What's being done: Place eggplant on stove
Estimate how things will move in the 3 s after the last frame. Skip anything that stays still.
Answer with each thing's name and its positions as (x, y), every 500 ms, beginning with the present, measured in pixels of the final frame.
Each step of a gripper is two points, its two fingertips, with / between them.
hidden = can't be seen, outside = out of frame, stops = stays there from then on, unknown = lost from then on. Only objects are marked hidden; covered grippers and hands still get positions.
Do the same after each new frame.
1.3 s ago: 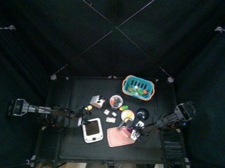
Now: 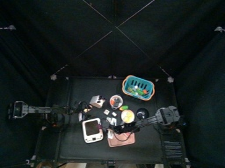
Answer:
purple toy eggplant: (100, 127) (94, 128) (92, 127) stops
right gripper: (99, 129)/(100, 125) (94, 130)/(95, 125) (92, 130)/(92, 125) (91, 130)/(92, 125) (91, 130)/(92, 125) stops

